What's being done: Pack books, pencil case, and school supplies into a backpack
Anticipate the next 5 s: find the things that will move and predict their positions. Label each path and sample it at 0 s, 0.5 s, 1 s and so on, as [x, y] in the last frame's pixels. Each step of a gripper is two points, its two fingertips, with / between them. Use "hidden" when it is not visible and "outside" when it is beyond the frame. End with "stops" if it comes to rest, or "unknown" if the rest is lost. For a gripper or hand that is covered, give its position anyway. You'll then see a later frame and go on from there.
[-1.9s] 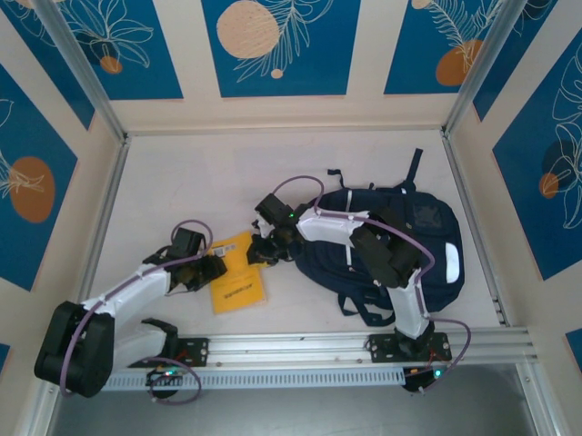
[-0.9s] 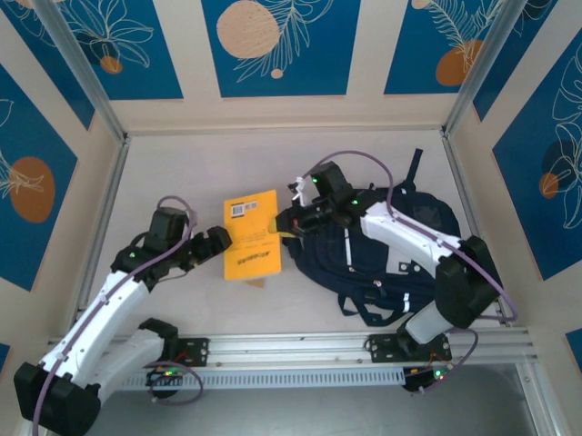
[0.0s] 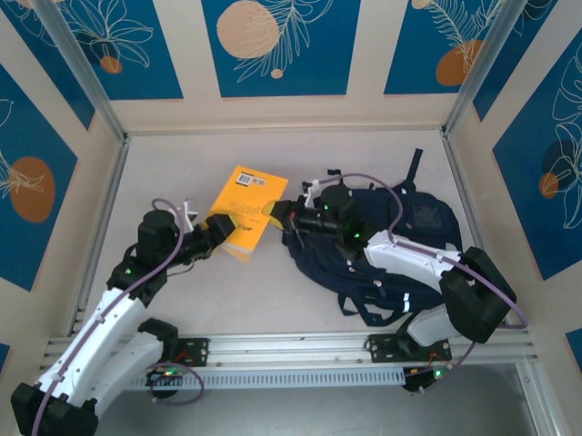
yellow book: [246, 210] [241, 210] [235, 218] [239, 232] [246, 243] [248, 245] [250, 245] [258, 240] [265, 235] [281, 231] [309, 228]
navy blue backpack: [376, 250] [376, 250] [376, 250] [376, 250] [376, 250] [376, 250] [374, 249] [367, 247] [361, 245] [354, 243] [347, 241]
robot's left gripper: [226, 233]/[237, 220] [233, 222]/[238, 216] [229, 226]/[232, 224] [234, 242]/[237, 241] [237, 249]/[241, 248] [240, 251]/[243, 250] [240, 252]/[243, 251] [235, 251]/[238, 250] [243, 243]/[246, 242] [269, 242]/[271, 241] [295, 250]/[297, 249]
robot's right gripper: [271, 204]/[271, 204] [269, 208]/[269, 208] [284, 203]/[293, 218] [322, 198]/[343, 207] [339, 215]/[368, 219] [336, 219]/[358, 221] [339, 217]/[354, 217] [347, 216]/[347, 216] [366, 209]/[366, 209] [351, 200]/[351, 200] [354, 192]/[354, 192]

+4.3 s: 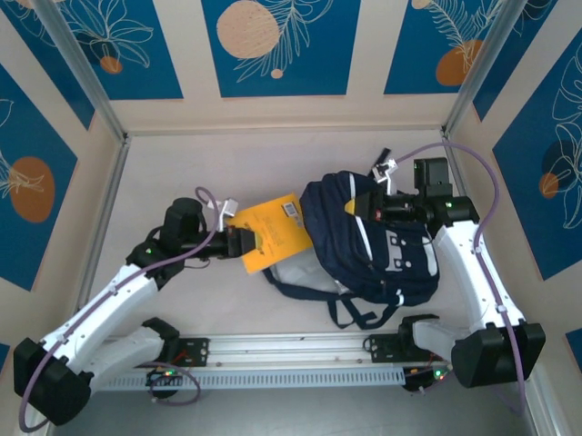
yellow book: [270, 233] [298, 230] [325, 227] hidden hidden [352, 232] hidden hidden hidden hidden hidden
navy blue backpack: [356, 243] [349, 241] [342, 239] [341, 239] [342, 239] [341, 243] [338, 252] [338, 253] [334, 247] [319, 236] [289, 225]
robot's left gripper: [260, 239]/[263, 239] [282, 248]/[284, 247] [318, 237]/[320, 236] [350, 235]/[356, 232] [330, 234]/[344, 230] [288, 229]/[305, 225] [237, 219]/[260, 209] [255, 228]/[280, 221] [271, 234]/[276, 233] [291, 272]/[293, 272] [317, 273]/[332, 284]
robot's right gripper: [352, 206]/[352, 206] [355, 192]/[355, 192] [352, 196]/[352, 196] [351, 198]/[351, 198] [358, 199]/[358, 199] [358, 204]/[358, 204] [313, 233]/[319, 233] [351, 231]/[354, 232] [402, 280]/[402, 280] [374, 224]/[374, 224] [346, 183]/[354, 186]

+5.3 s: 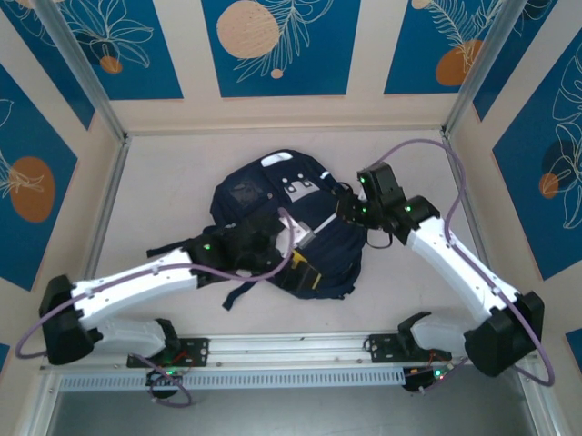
robot's left gripper: [307, 261]/[320, 273] [229, 262]/[246, 261] [235, 255]/[251, 254] [233, 257]/[249, 255] [229, 259]/[246, 257] [247, 260]/[261, 262] [258, 260]/[271, 266] [262, 265]/[270, 270] [271, 273]/[271, 273] [279, 277]/[280, 278] [287, 284]/[287, 285]
robot's right gripper: [351, 205]/[359, 207] [339, 232]/[350, 233] [326, 230]/[343, 246] [319, 219]/[334, 241] [334, 234]/[336, 237] [347, 226]/[348, 227] [350, 224]/[351, 225] [350, 224]/[351, 225] [348, 226]/[348, 227] [341, 230]/[342, 231] [338, 234]/[339, 235]

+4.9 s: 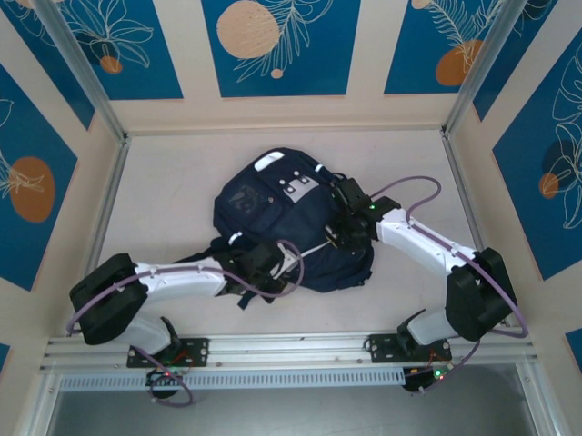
robot's left gripper: [284, 283]/[284, 284] [302, 291]/[307, 297] [309, 285]/[318, 296] [248, 238]/[269, 238] [234, 242]/[256, 237] [233, 252]/[253, 245] [236, 262]/[255, 253] [244, 252]/[251, 249] [240, 246]/[245, 243] [233, 228]/[249, 219] [224, 250]/[242, 238]
robot's right gripper: [339, 234]/[339, 235] [333, 231]/[342, 241] [356, 230]/[362, 233] [303, 282]/[317, 281] [294, 286]/[307, 288] [295, 283]/[297, 284] [303, 283]/[304, 284] [304, 286]/[305, 286] [326, 287]/[327, 287] [315, 289]/[315, 289] [268, 276]/[269, 275]

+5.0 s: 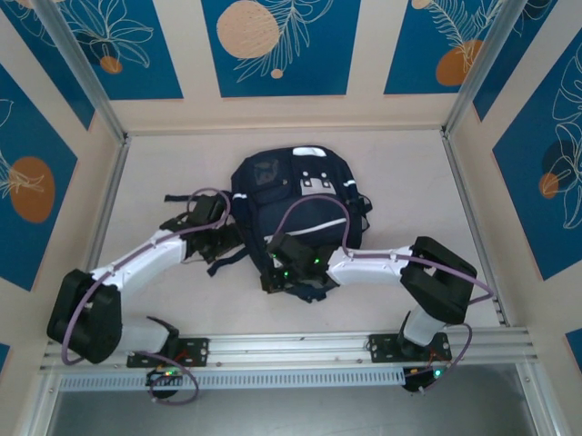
robot's left gripper: [224, 249]/[242, 237] [242, 246]/[253, 239] [248, 241]/[248, 241] [247, 242]/[247, 242] [235, 240]/[242, 236] [229, 255]/[248, 244] [236, 251]/[248, 244] [235, 248]/[244, 244] [232, 246]/[241, 241] [249, 247]/[267, 239] [257, 258]/[273, 250]
robot's right gripper: [268, 276]/[269, 276] [264, 276]/[265, 276] [269, 278]/[270, 278] [296, 285]/[297, 285] [306, 283]/[306, 284] [261, 275]/[262, 275] [259, 276]/[260, 276] [277, 281]/[278, 281] [308, 276]/[309, 276] [300, 278]/[301, 278] [285, 279]/[286, 279]

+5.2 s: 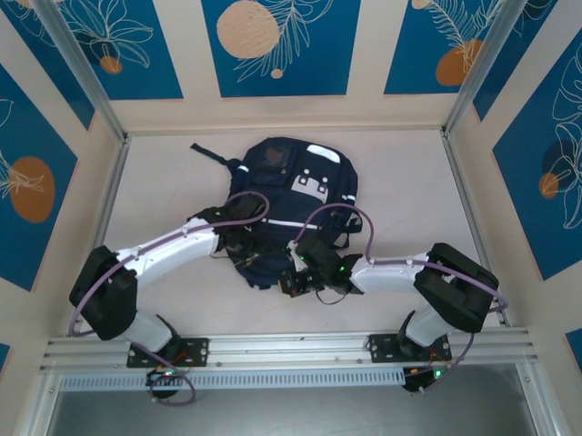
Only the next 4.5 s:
robot's left gripper: [254, 259]/[270, 249] [251, 263]/[268, 250] [248, 261]/[261, 251] [241, 258]/[254, 248] [225, 245]/[240, 236] [218, 251]/[237, 237] [225, 246]/[238, 237] [235, 238]/[235, 238] [238, 233]/[238, 233] [246, 242]/[246, 242]
robot's right gripper: [286, 278]/[286, 278] [286, 278]/[286, 277] [290, 277]/[291, 276] [313, 270]/[314, 269] [312, 269]/[312, 269] [268, 269]/[268, 268] [265, 269]/[266, 269] [277, 270]/[278, 270] [311, 256]/[312, 256] [326, 253]/[335, 254]

